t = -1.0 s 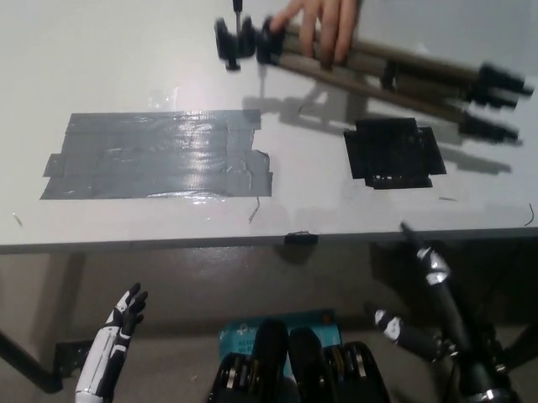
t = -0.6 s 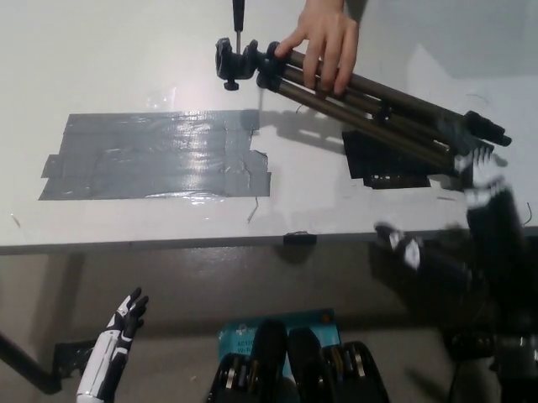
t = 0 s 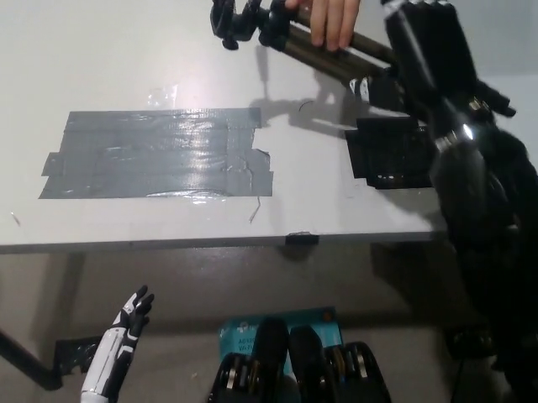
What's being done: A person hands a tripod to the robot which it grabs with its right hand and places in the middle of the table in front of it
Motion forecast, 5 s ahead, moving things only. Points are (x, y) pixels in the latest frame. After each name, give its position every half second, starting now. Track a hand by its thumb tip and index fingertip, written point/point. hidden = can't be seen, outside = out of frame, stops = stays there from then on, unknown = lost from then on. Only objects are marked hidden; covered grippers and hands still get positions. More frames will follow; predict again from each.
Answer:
bronze and black folded tripod: (361, 67) (370, 53) (373, 63) (377, 75) (383, 73) (404, 68) (411, 105) (401, 150) (382, 169) stops
left robot hand: (145, 287)/(153, 296) (152, 281)/(160, 290) (156, 280)/(163, 289) (157, 279)/(164, 288) (158, 274)/(165, 283) (160, 268)/(167, 276) (162, 265)/(169, 275) (164, 259)/(171, 268) (165, 261)/(172, 271) (169, 263)/(176, 272) (170, 266)/(177, 275)
right robot hand: (351, 86)/(377, 0) (356, 97)/(364, 0) (353, 101)/(363, 2) (363, 101)/(371, 36) (359, 90)/(370, 24) (372, 78)/(388, 9) (389, 120)/(388, 55) (370, 164)/(367, 99) (356, 161)/(369, 94) (391, 57)/(489, 16) (392, 115)/(518, 39)
human hand: (290, 5)/(318, 44) (283, 0)/(306, 17) (288, 0)/(309, 29) (294, 9)/(305, 36) (300, 11)/(318, 41) (328, 0)/(348, 22) outside outside outside outside outside

